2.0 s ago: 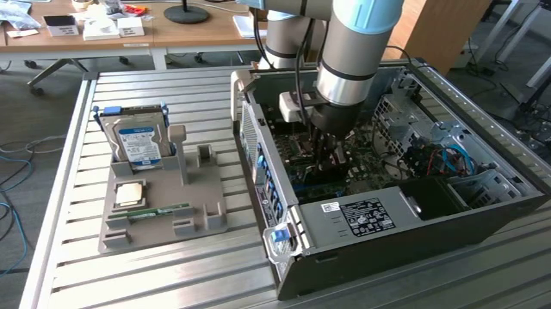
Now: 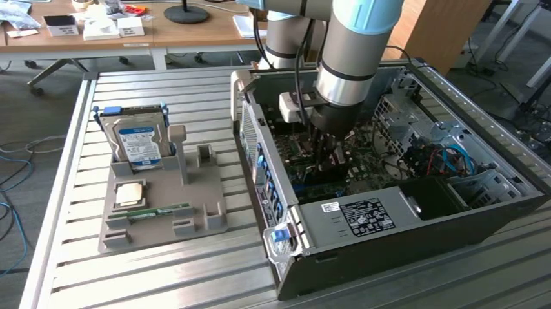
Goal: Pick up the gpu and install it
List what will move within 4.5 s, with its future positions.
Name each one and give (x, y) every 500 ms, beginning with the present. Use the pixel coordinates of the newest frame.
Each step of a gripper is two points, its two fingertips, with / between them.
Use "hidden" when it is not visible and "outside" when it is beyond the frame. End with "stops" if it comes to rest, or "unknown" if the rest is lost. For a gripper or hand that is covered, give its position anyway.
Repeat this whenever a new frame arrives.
gripper: (315, 166)/(318, 173) (313, 162)/(319, 176) (313, 160)/(320, 177) (314, 157)/(321, 174) (316, 152)/(323, 169) (317, 145)/(325, 163) (319, 141)/(327, 158) (320, 137)/(328, 154) stops

